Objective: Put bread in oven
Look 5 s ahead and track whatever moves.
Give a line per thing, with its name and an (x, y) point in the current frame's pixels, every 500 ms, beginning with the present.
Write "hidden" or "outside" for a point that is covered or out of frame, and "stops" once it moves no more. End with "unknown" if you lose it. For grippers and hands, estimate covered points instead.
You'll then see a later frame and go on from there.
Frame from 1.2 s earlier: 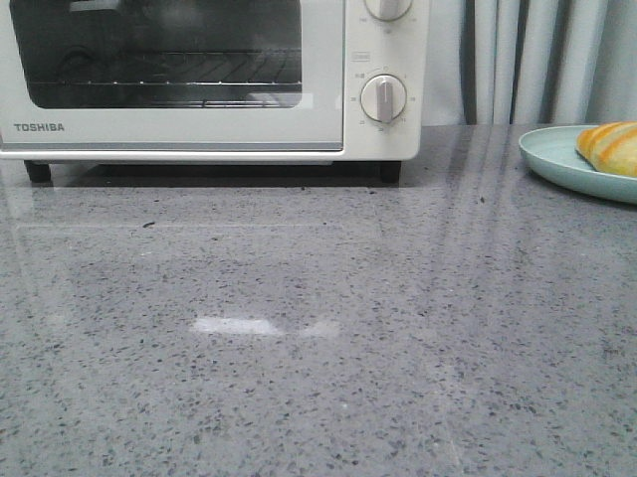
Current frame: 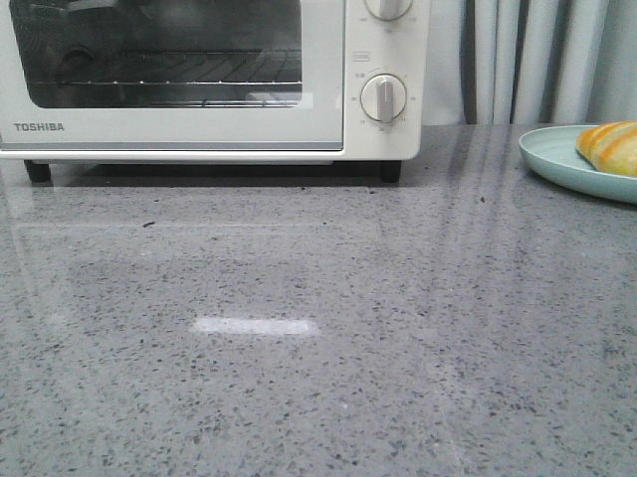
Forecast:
oven door with glass window: (171, 68) (171, 68) (171, 68) (171, 68) (170, 69) (168, 108) (165, 199) stops

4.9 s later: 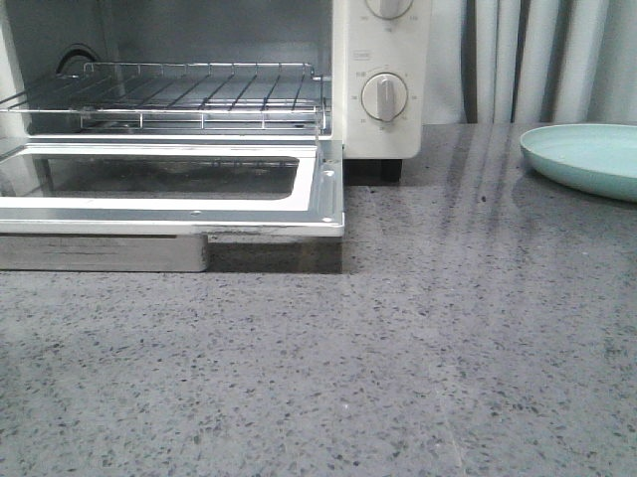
golden croissant: hidden (144, 21) (173, 40) (209, 65) stops

